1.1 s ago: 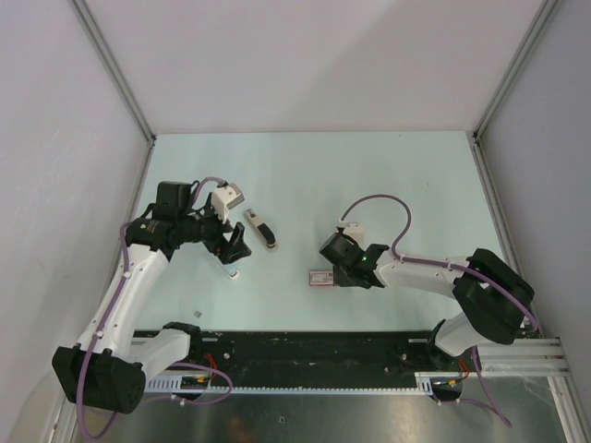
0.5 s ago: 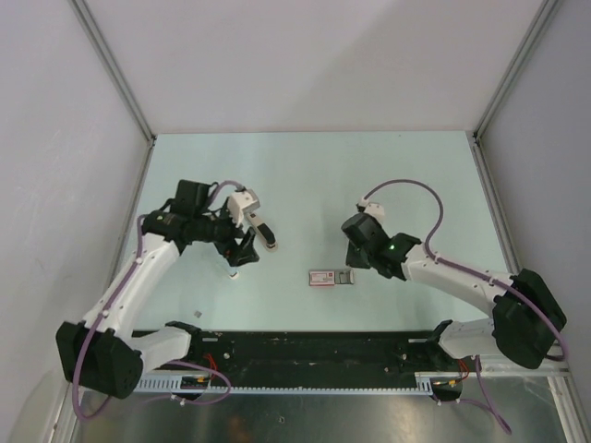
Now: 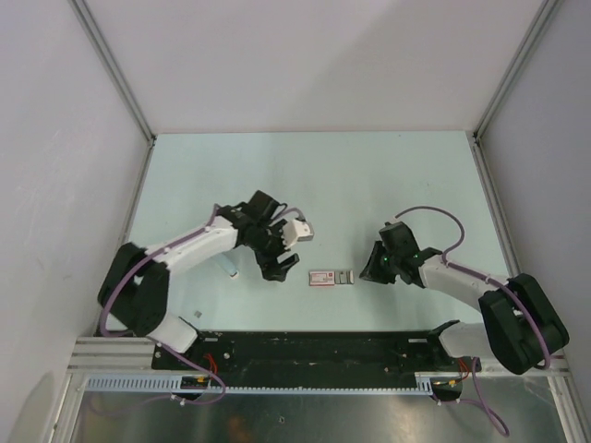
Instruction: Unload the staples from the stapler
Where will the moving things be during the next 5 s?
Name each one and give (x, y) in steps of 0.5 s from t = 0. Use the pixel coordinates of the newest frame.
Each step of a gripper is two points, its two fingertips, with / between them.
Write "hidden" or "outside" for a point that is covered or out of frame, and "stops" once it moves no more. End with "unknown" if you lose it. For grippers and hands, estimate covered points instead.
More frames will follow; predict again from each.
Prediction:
red and white staple box: (331, 278) (331, 278) (330, 278) (326, 279) (326, 279) (326, 279) (326, 279) (325, 279) (325, 279) (321, 280) (319, 280)
robot's left gripper: (277, 256)/(284, 279) (290, 256)/(295, 280) (300, 258)/(304, 281) stops
robot's right gripper: (361, 276)/(364, 277) (354, 275)/(357, 276) (354, 277)/(355, 277) (347, 279)/(347, 279) (338, 275)/(339, 275) (335, 263)/(337, 263) (351, 273)/(356, 275) (346, 278)/(351, 281) (344, 279)/(345, 280) (336, 281)/(337, 281) (331, 280)/(333, 281)

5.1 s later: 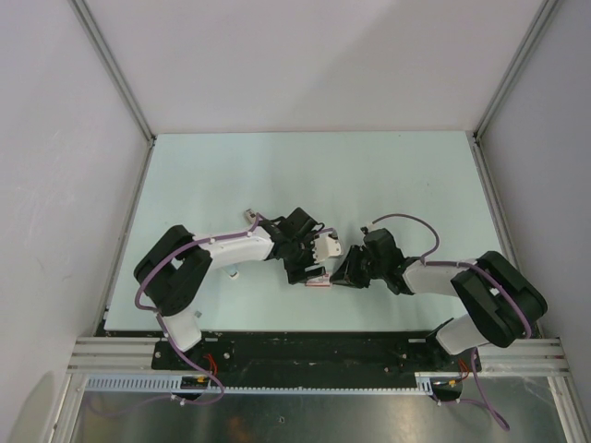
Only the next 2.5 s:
robot's left gripper: (302, 258)/(306, 281) (302, 259)/(305, 280) (309, 257)/(312, 282) (316, 266)/(317, 293) (312, 256)/(316, 282) (287, 227)/(297, 257)
robot's right gripper: (330, 279)/(333, 281) (333, 278)/(339, 281) (331, 278)/(339, 282) (328, 280)/(337, 283) (335, 286)/(345, 290) (341, 270)/(363, 278)

